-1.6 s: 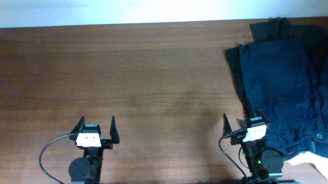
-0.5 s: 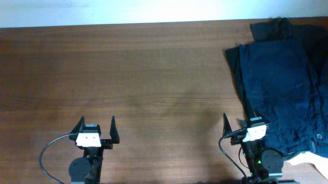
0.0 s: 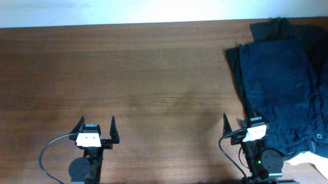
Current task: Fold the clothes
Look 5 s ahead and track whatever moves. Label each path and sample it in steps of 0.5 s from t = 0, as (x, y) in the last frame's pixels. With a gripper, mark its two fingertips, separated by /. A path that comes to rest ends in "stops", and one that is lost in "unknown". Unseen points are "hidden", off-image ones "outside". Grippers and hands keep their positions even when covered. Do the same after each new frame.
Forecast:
navy blue shorts: (287, 97) (287, 97) (287, 97) (287, 97) (281, 95) (264, 91) (248, 86) (234, 83) (228, 82) (211, 84) (168, 90)
robot's left gripper: (84, 117)/(113, 117) (84, 117)/(113, 117) (83, 104)/(112, 104) (87, 97)/(114, 97) (87, 97)/(115, 97) (87, 97)/(115, 97) (87, 97)/(115, 97) (93, 97)/(119, 98) (161, 110)/(179, 110) (195, 127)/(195, 127) (70, 97)/(84, 79)
robot's right gripper: (225, 114)/(252, 109) (225, 114)/(251, 109) (235, 98)/(263, 97) (253, 64)/(273, 66) (243, 74)/(260, 76) (246, 76)/(251, 77) (251, 60)/(251, 60) (194, 74)/(217, 72) (249, 107)/(271, 118) (248, 107)/(271, 118) (245, 105)/(267, 117)

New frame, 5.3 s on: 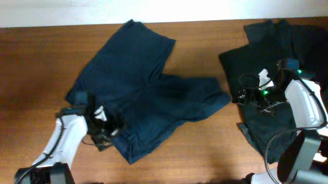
navy blue shorts: (142, 93) (136, 94) (130, 95) (125, 96) (150, 100) (165, 94) (162, 84) (161, 83) (161, 85) (158, 96) (165, 94)
robot's left gripper: (114, 143)/(131, 126) (101, 126)/(101, 126) (97, 150)/(97, 150) (97, 149)/(98, 148) (94, 131)/(106, 120) (120, 96)/(120, 96) (108, 121)/(125, 106) (115, 145)/(130, 126) (130, 136)/(135, 129) (122, 146)/(123, 146) (122, 129)/(122, 129)
robot's right gripper: (233, 101)/(253, 110) (226, 103)/(246, 111) (187, 117)/(201, 126) (204, 121)/(204, 121) (248, 128)/(248, 128) (246, 127)/(247, 127) (230, 114)/(231, 115) (233, 114)/(235, 116) (233, 115)/(235, 117) (243, 119)/(243, 119) (247, 73)/(247, 73)

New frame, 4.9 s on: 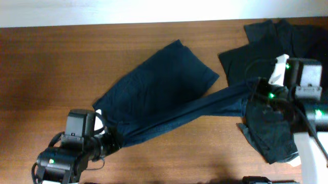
navy blue shorts: (167, 96) (161, 89) (155, 87) (153, 87) (153, 88) (151, 93) (138, 99) (141, 99) (156, 96) (162, 95) (162, 95)
robot's left gripper: (122, 138)/(122, 138) (110, 111)/(111, 110) (95, 110)/(100, 97) (92, 134)/(106, 113) (103, 131)/(116, 114) (101, 117)/(101, 117) (94, 100)/(94, 100) (104, 97)/(104, 97) (135, 88)/(136, 88) (168, 82)/(169, 82) (130, 54)/(146, 50)
robot's right gripper: (253, 84)/(253, 84) (210, 52)/(210, 52) (189, 50)/(208, 47) (200, 82)/(214, 81) (200, 83)/(215, 82) (198, 64)/(207, 63) (139, 115)/(143, 112) (140, 119)/(151, 113) (192, 98)/(196, 97) (193, 101)/(196, 100) (191, 78)/(206, 77)

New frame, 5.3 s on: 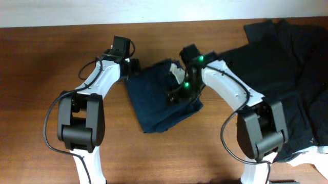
navy blue shorts: (162, 96) (173, 107) (174, 107) (144, 103) (106, 98) (68, 92) (50, 93) (40, 94) stops
robot's left gripper: (125, 74)/(140, 69) (135, 105)/(148, 102) (138, 106)/(154, 102) (105, 91)/(106, 91) (32, 100)/(38, 97) (99, 59)/(119, 53) (91, 98)/(112, 89) (104, 101)/(127, 97) (112, 111)/(137, 112) (88, 116)/(119, 117) (87, 117)/(118, 118)
robot's right gripper: (167, 104)/(180, 101) (195, 103)/(211, 98) (201, 92)/(224, 87) (201, 93)/(224, 88) (201, 93)/(224, 88) (201, 93)/(225, 88) (202, 96)/(226, 91) (205, 89)/(231, 90) (218, 126)/(242, 130) (233, 127)/(261, 127) (237, 125)/(266, 125)

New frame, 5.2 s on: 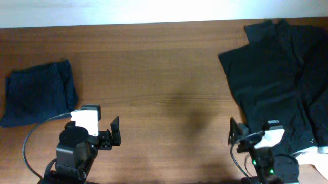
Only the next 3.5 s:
robot's left gripper: (87, 117)/(118, 118) (87, 117)/(118, 118) (87, 117)/(118, 118) (83, 124)/(112, 122) (94, 115)/(122, 119) (89, 116)/(118, 118) stops
robot's right gripper: (232, 118)/(259, 115) (226, 113)/(253, 110) stops

